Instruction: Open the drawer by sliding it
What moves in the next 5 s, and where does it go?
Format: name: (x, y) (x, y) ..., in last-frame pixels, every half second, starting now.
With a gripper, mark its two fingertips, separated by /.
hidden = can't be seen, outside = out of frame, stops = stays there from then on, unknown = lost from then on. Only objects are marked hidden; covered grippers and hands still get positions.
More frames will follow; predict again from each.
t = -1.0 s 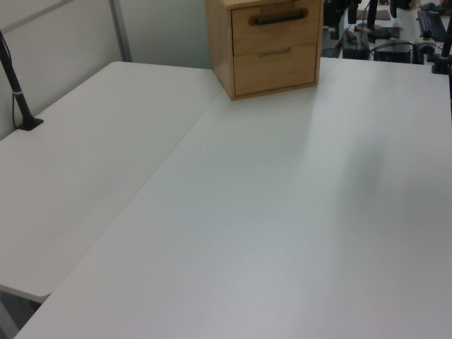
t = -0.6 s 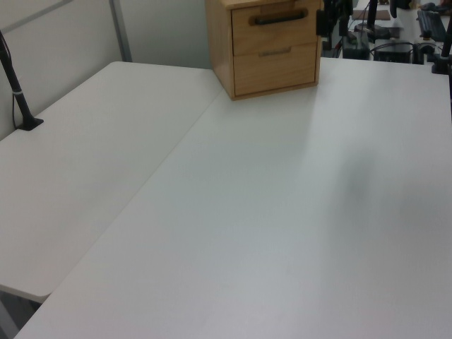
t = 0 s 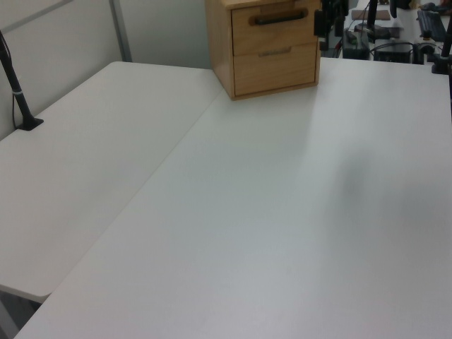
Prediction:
wooden drawer with black handle: (268, 19) (268, 19) (268, 19) (268, 19) (268, 19) (268, 19) (269, 20) (274, 25) (280, 33) (285, 40) (288, 44)
gripper: (339, 36)/(325, 50) (321, 26)/(316, 40) (297, 3)/(295, 24) (283, 4)/(281, 29) (282, 10)/(281, 30) (284, 14)/(284, 26) (284, 17)/(284, 23) (290, 22)/(290, 28) (297, 32)/(298, 37) (299, 44)/(299, 48) (302, 46)/(305, 61)

